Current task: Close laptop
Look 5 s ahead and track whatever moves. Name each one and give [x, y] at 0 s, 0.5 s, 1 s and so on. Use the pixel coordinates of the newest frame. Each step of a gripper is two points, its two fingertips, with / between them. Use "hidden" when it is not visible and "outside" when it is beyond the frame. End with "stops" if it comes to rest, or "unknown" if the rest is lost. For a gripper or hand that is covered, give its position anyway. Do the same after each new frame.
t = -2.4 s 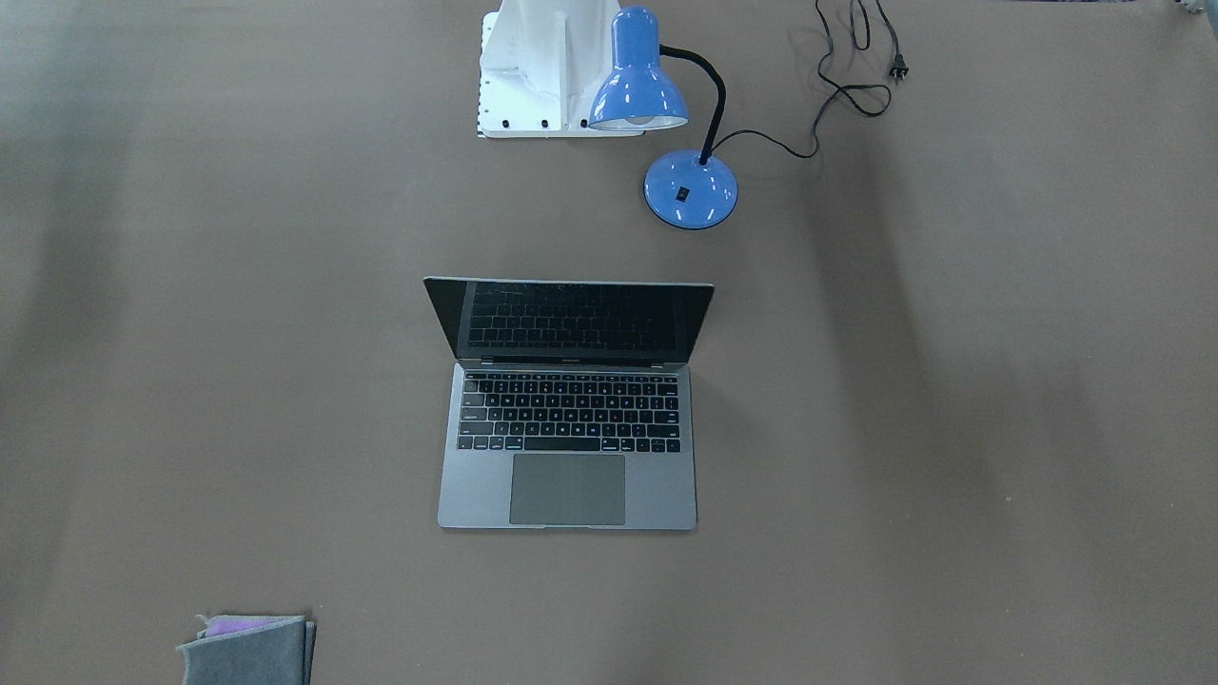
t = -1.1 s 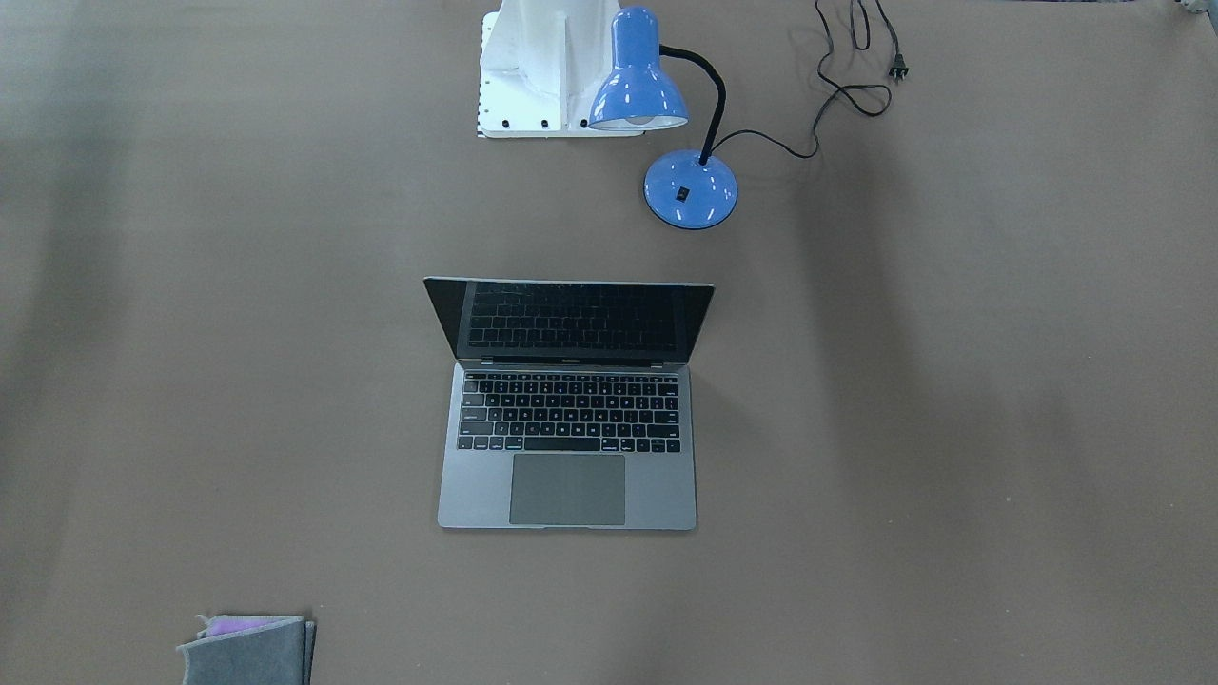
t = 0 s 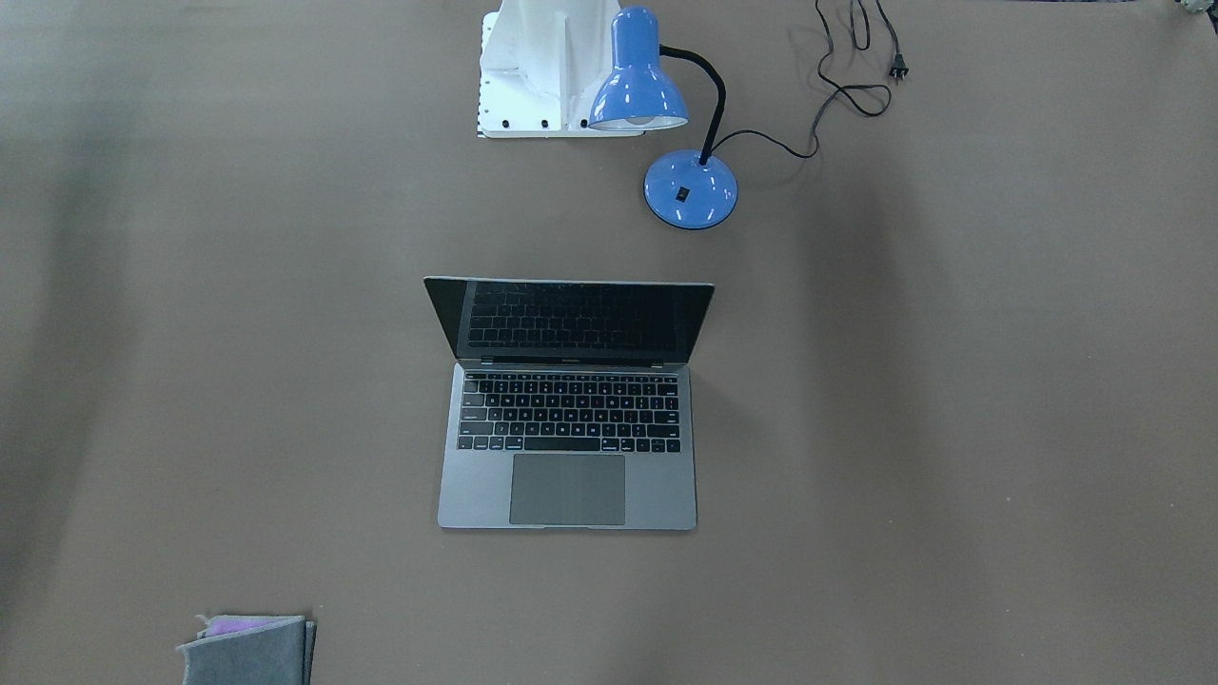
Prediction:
silver laptop: [569, 400] [569, 400] [569, 400] [569, 400] [569, 400] [569, 400] [569, 404] [569, 418] [569, 432] [569, 439] [569, 442]
left gripper: outside outside [137, 209]/[132, 218] [261, 205]/[256, 214] [373, 209]/[367, 218] [431, 245]/[424, 252] [471, 285]/[463, 291] [466, 339]/[459, 344] [461, 392]/[455, 398] [436, 421]/[430, 427] [397, 433]/[390, 439]
right gripper: outside outside [931, 232]/[935, 243] [798, 227]/[802, 236] [687, 227]/[691, 234] [668, 248]/[672, 255] [657, 277]/[661, 285] [665, 329]/[669, 338] [672, 381]/[678, 390] [687, 406]/[693, 416] [707, 411]/[712, 421]

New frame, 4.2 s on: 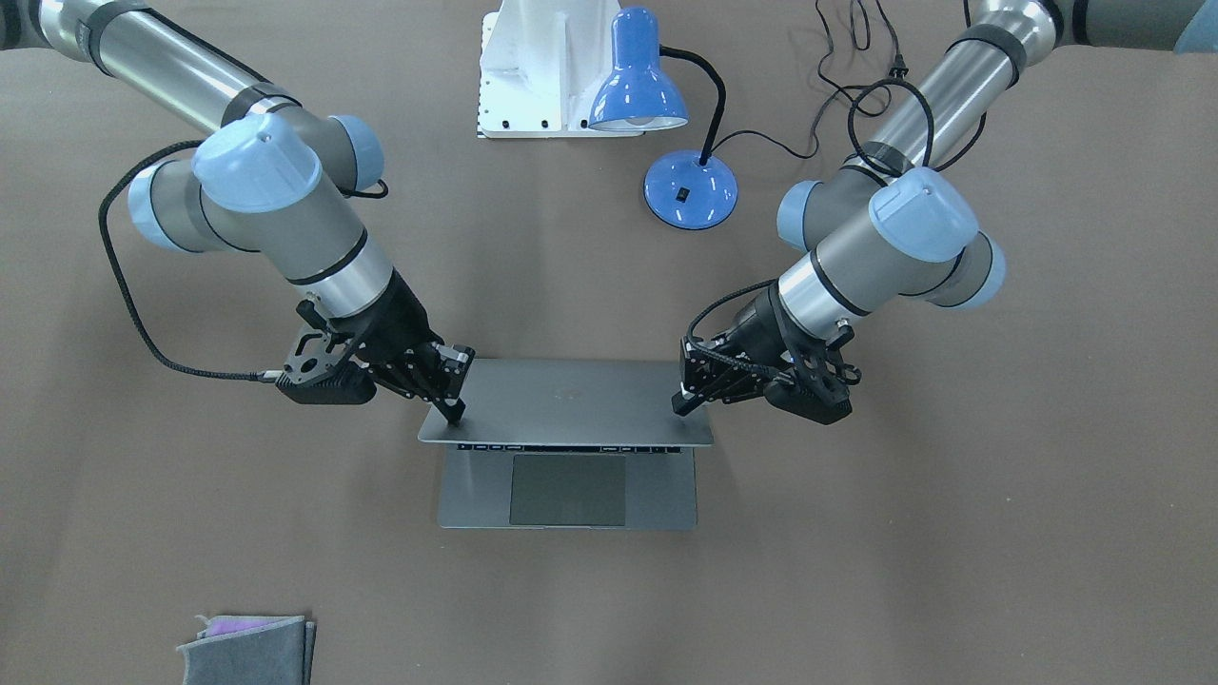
left gripper: [459, 415]/[453, 421] [419, 426]/[413, 433] [380, 438]/[373, 445] [341, 449]/[333, 457] outside outside outside outside outside outside outside
right gripper: [676, 403]/[681, 413] [695, 408]/[701, 418] [715, 414]/[721, 423] [735, 419]/[740, 428] outside outside outside outside outside outside outside

